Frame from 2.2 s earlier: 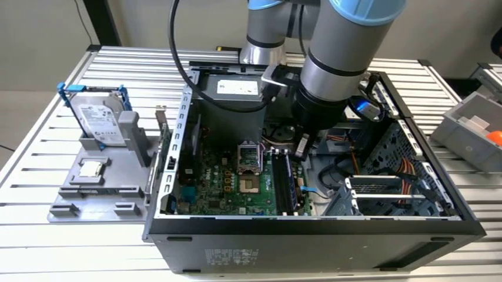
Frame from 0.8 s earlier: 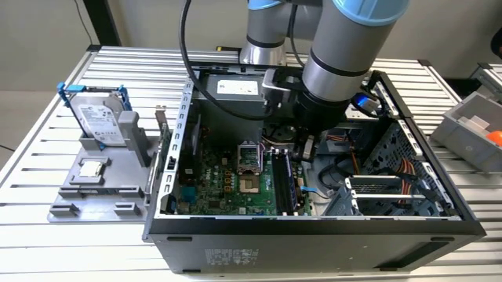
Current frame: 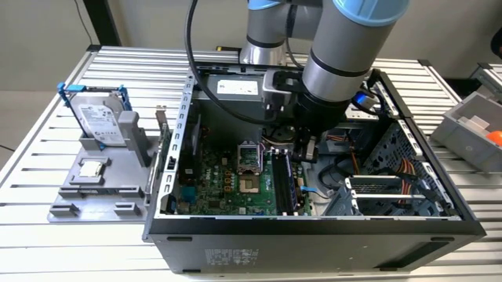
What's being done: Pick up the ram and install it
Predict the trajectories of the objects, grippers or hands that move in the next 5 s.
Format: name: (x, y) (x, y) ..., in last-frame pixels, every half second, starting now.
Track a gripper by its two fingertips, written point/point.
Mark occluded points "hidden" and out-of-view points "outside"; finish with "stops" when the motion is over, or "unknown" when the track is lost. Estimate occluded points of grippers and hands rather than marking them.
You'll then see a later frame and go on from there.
gripper: (295, 160)/(295, 160) (295, 160)/(295, 160) (295, 160)/(295, 160) (295, 160)/(295, 160) (295, 160)/(295, 160) (295, 161)/(295, 161) (295, 162)/(295, 162) (296, 167)/(296, 167) (296, 170)/(296, 170) (293, 172)/(293, 172) (293, 173)/(293, 173)

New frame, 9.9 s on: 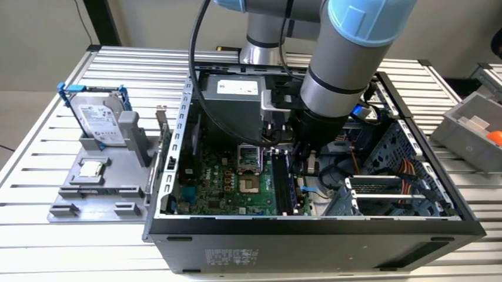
gripper: (294, 171)/(294, 171) (294, 171)/(294, 171) (294, 169)/(294, 169) (295, 167)/(295, 167) (296, 164)/(296, 164) (297, 163)/(297, 163) (297, 161)/(297, 161) (298, 159)/(298, 159) stops

